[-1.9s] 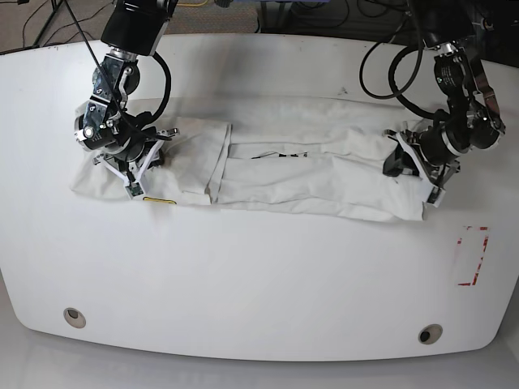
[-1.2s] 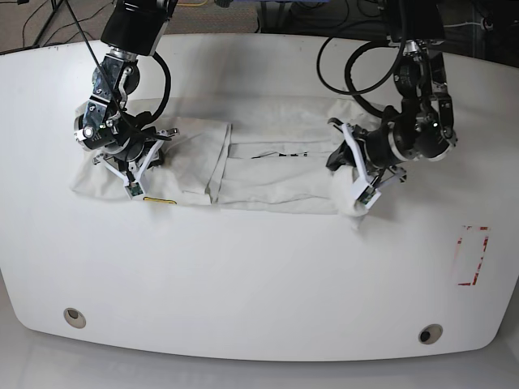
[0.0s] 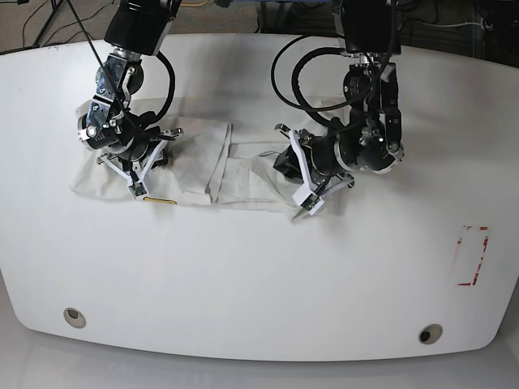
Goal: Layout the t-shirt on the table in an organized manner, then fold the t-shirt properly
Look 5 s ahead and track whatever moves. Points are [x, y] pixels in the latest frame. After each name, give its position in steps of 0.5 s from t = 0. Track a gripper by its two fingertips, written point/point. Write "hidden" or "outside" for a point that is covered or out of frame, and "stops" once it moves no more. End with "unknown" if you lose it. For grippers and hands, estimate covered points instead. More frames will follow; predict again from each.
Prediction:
robot's left gripper: [281, 176]/[276, 172] [256, 165]/[244, 152] [290, 186]/[271, 168] [316, 180]/[301, 169] [286, 198]/[278, 192] [243, 208]/[236, 202] [236, 227]/[229, 219] [291, 156]/[285, 149] [297, 158]/[291, 151] [321, 173]/[313, 166] [327, 173]/[319, 167]

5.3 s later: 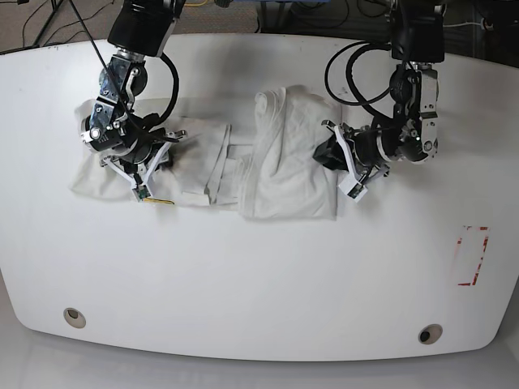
white t-shirt: [211, 153] [217, 157] [229, 161] [235, 162] [234, 163] [234, 163] [236, 164] [242, 167] [255, 178] [264, 178] [268, 177]
robot's left gripper: [324, 167]/[317, 162] [327, 169]/[320, 165] [344, 179]/[338, 176] [355, 180]/[348, 177] [355, 180]/[348, 177] [350, 179]/[344, 175] [349, 179]/[343, 175] [349, 179]/[343, 175] [334, 178]/[328, 174] [322, 178]/[316, 174] [316, 178]/[309, 174]
robot's right gripper: [168, 166]/[158, 169] [168, 195]/[121, 208] [108, 197]/[65, 191] [117, 180]/[86, 168] [129, 157]/[99, 144] [153, 160]/[122, 151] [146, 160]/[137, 157] [143, 169]/[140, 169] [191, 201]/[187, 203] [246, 198]/[242, 201] [269, 194]/[265, 198]

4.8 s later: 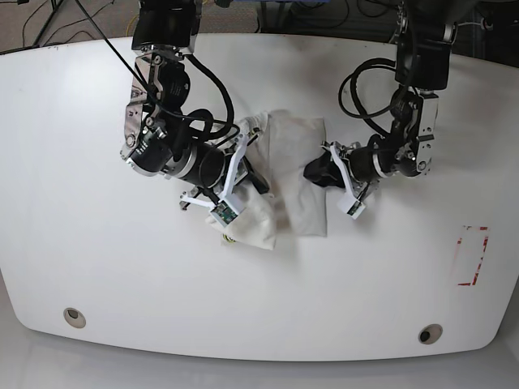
robot's left gripper: [317, 178]/[310, 174] [316, 178]/[309, 174] [316, 178]/[309, 174] [310, 179]/[303, 175] [302, 177]/[296, 172] [305, 182]/[292, 172] [340, 217]/[321, 206] [373, 219]/[354, 209] [378, 203]/[359, 193] [377, 198]/[358, 187] [377, 198]/[358, 187]
robot's right gripper: [263, 192]/[260, 195] [280, 186]/[254, 209] [283, 181]/[251, 209] [249, 176]/[216, 202] [232, 172]/[208, 188] [228, 179]/[226, 180] [260, 167]/[258, 169] [318, 134]/[307, 146] [313, 143]/[288, 167] [290, 167]/[264, 188] [298, 164]/[273, 182]

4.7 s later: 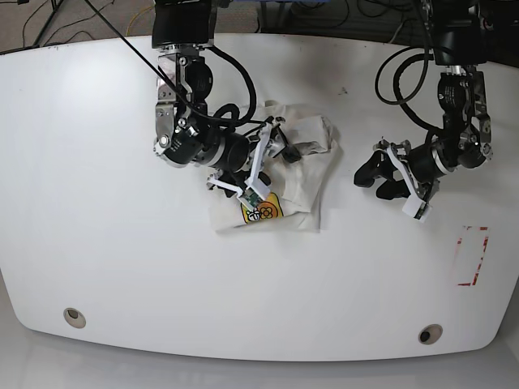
robot's left gripper: [377, 199]/[358, 188] [379, 195]/[360, 185] [379, 191]/[361, 180] [381, 188]/[363, 178] [382, 189]/[363, 178] [384, 189]/[365, 178] [386, 189]/[367, 178] [386, 189]/[367, 178] [387, 189]/[368, 178] [390, 190]/[371, 179] [466, 204]/[446, 200]
robot's right gripper: [295, 163]/[269, 183] [302, 170]/[283, 184] [297, 199]/[296, 200] [313, 223]/[309, 227] [330, 220]/[310, 237] [309, 180]/[291, 196] [311, 177]/[293, 192] [325, 176]/[319, 182] [360, 169]/[338, 188] [347, 186]/[320, 212] [350, 205]/[325, 229]

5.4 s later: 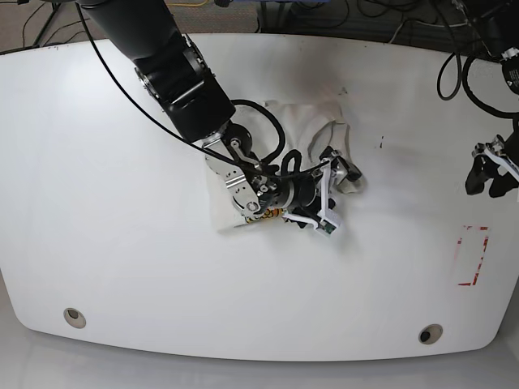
white t-shirt: [274, 165] [274, 165] [274, 165] [275, 169] [276, 174] [277, 178] [277, 178] [277, 179] [277, 179] [279, 178] [294, 174]
robot's left gripper: [492, 201]/[472, 198] [493, 187]/[473, 184] [493, 188]/[473, 185] [493, 188]/[473, 186] [488, 188]/[468, 185] [467, 185]/[447, 180] [398, 195]/[377, 179] [317, 172]/[298, 152] [282, 165]/[276, 159] [297, 168]/[291, 162] [321, 179]/[317, 173]
robot's right gripper: [358, 183]/[335, 207] [352, 182]/[343, 192] [342, 194]/[340, 196] [327, 236]/[324, 238] [318, 246]/[316, 248] [326, 236]/[303, 256] [285, 231]/[261, 254] [225, 236]/[212, 247] [217, 224]/[212, 227] [216, 204]/[211, 207] [233, 163]/[228, 166]

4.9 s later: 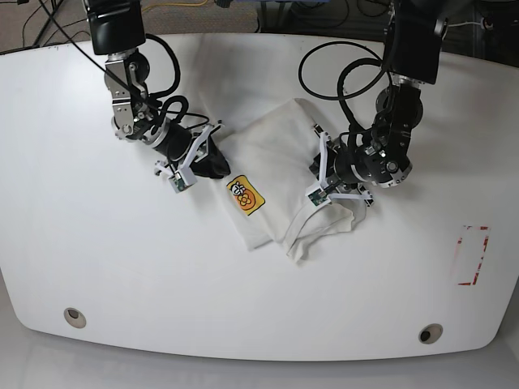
white t-shirt: [289, 177] [314, 164] [338, 145] [336, 140] [336, 140] [332, 143] [396, 138] [456, 134] [488, 128] [502, 126] [502, 128]
robot's left gripper: [316, 179]/[311, 173] [345, 190]/[341, 184] [355, 212]/[350, 205] [324, 196]/[317, 190] [315, 177]/[307, 174] [316, 150]/[309, 148] [381, 137]/[375, 132] [473, 130]/[468, 125] [492, 126]/[487, 122] [506, 148]/[500, 143] [466, 177]/[459, 173]
robot's right gripper: [228, 169]/[223, 172] [260, 140]/[254, 143] [286, 122]/[281, 126] [252, 145]/[246, 148] [215, 161]/[209, 164] [213, 161]/[207, 164] [214, 155]/[207, 159] [214, 149]/[208, 153] [214, 150]/[208, 154] [215, 152]/[209, 155] [207, 159]/[200, 163]

